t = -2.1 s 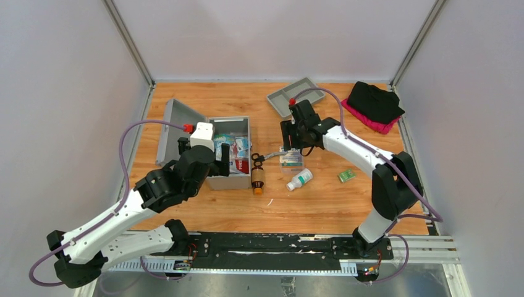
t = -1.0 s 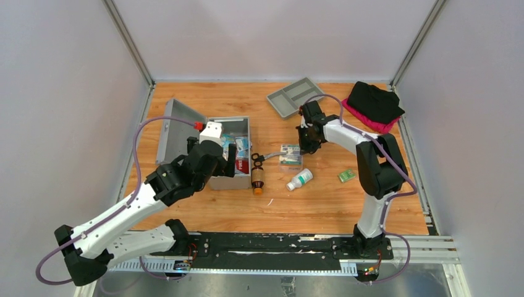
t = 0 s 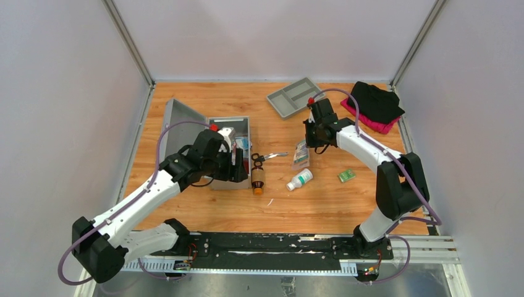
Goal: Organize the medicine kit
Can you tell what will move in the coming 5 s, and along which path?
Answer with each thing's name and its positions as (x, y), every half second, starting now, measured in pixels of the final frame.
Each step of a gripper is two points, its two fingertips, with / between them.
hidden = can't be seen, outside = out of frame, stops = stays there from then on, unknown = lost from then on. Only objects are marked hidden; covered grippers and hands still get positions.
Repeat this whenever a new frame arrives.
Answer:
clear bag with cream gloves: (300, 155) (308, 154) (315, 153) (318, 159) (319, 170) (319, 177) (319, 177) (319, 177) (319, 177) (328, 180) (328, 180)
brown bottle with orange cap: (258, 180) (263, 179) (267, 179) (270, 179) stops
robot's left gripper: (231, 173)/(247, 175) (231, 170)/(248, 173) (237, 160)/(255, 161) (232, 154)/(247, 155) (227, 147)/(244, 146) (223, 133)/(240, 131) (225, 131)/(243, 130) (223, 152)/(240, 154) stops
robot's right gripper: (307, 145)/(307, 145) (308, 146)/(308, 146) (315, 141)/(315, 141) (321, 135)/(321, 135) (319, 136)/(323, 136) (322, 148)/(327, 148) (317, 152)/(329, 152) (311, 159)/(323, 159) (305, 173)/(320, 171) (315, 182)/(324, 178) (323, 173)/(325, 172)

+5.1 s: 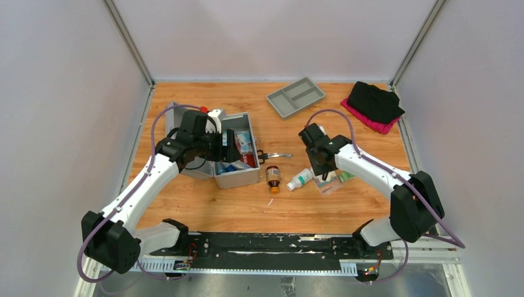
clear bag with cream gloves: (327, 180) (326, 178) (327, 177) (313, 156) (275, 138) (254, 140) (233, 142) (226, 142) stops
robot's left gripper: (224, 155)/(241, 156) (224, 154)/(241, 156) (224, 154)/(241, 156) (218, 149)/(237, 151) (199, 137)/(222, 139) (194, 142)/(218, 142) (193, 144)/(217, 144) stops
robot's right gripper: (321, 172)/(328, 169) (319, 165)/(331, 165) (325, 166)/(325, 166) (327, 140)/(327, 140) (264, 124)/(264, 124) (226, 118)/(230, 119) (231, 126)/(238, 123) (239, 158)/(245, 153) (236, 169)/(242, 164) (241, 171)/(242, 169) (243, 167)/(243, 167)

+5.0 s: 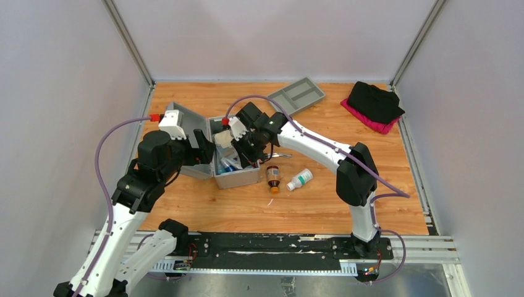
white gauze pad packet: (235, 162) (235, 162) (233, 161) (231, 160) (230, 159) (223, 156) (234, 162) stops
robot's right gripper: (242, 167)/(242, 167) (239, 163)/(242, 160) (232, 170)/(240, 165) (237, 168)/(241, 164) (242, 165)/(242, 165) (225, 155)/(225, 155) (242, 151)/(248, 148) (260, 132)/(269, 128) (339, 140)/(363, 147) (345, 162)/(368, 168) (343, 169)/(364, 172)

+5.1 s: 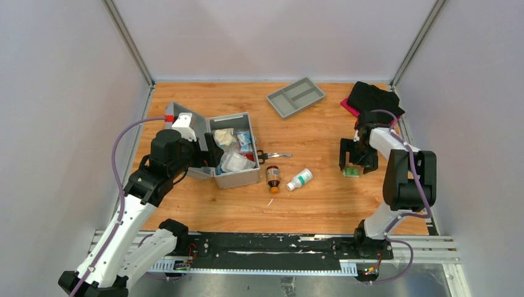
grey medicine kit box with lid: (215, 148) (215, 148) (215, 148) (215, 148) (215, 148) (215, 148) (212, 147) (207, 147) (202, 147) stops
small green packet: (351, 172) (351, 172) (351, 172) (349, 172) (315, 146) (245, 144) (236, 153) (230, 160) (224, 167) stops
white gauze pad packet: (235, 162) (235, 162) (235, 162) (235, 162) (235, 162) (235, 162) (232, 164) (227, 165) (223, 167) stops
robot's left gripper: (199, 148)/(222, 150) (199, 148)/(223, 150) (199, 148)/(223, 150) (199, 149)/(222, 150) (197, 149)/(221, 151) (189, 150)/(214, 151) (183, 149)/(209, 149) (190, 150)/(215, 150) stops
robot's right gripper: (342, 169)/(363, 172) (344, 170)/(359, 173) (341, 170)/(358, 173) (342, 171)/(354, 174) (308, 146)/(320, 144) (238, 141)/(248, 136) (227, 151)/(244, 142) (266, 149)/(282, 142) (245, 165)/(259, 159) (267, 151)/(281, 144) (270, 161)/(281, 150)

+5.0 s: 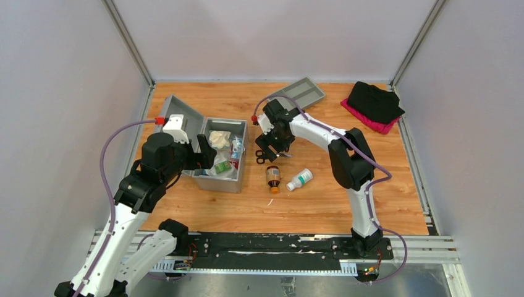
black-handled scissors: (273, 156) (273, 156) (276, 153) (280, 150) (281, 149) stops
robot's left gripper: (190, 149)/(215, 150) (190, 149)/(215, 150) (192, 151)/(217, 151) (194, 151)/(218, 152) (196, 150)/(221, 151) (197, 149)/(221, 150) (201, 146)/(225, 146) (202, 146)/(226, 146) (207, 147)/(230, 147) (209, 145)/(232, 145) (215, 142)/(237, 142)
robot's right gripper: (270, 161)/(282, 150) (272, 160)/(281, 151) (283, 154)/(286, 152) (289, 156)/(291, 155) (291, 153)/(291, 153) (284, 153)/(292, 149) (280, 156)/(291, 149) (284, 157)/(293, 152) (286, 153)/(288, 151) (286, 151)/(286, 151) (289, 158)/(290, 158)

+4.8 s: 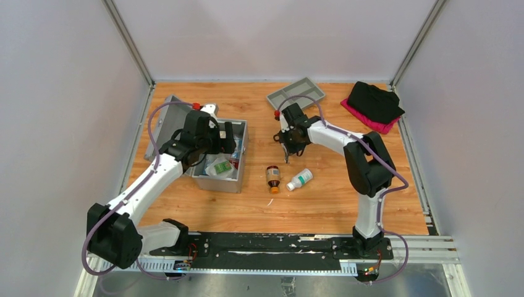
black-handled scissors: (283, 146) (283, 146) (283, 146) (284, 150) (285, 154) (287, 153) (288, 152) (291, 151) stops
robot's left gripper: (212, 144)/(235, 144) (214, 141)/(237, 140) (214, 144)/(236, 143) (235, 138)/(256, 138) (253, 124)/(273, 121) (237, 110)/(257, 107) (243, 112)/(263, 110) (262, 129)/(278, 124) (274, 132)/(284, 128) (275, 137)/(287, 133) (278, 139)/(290, 135)

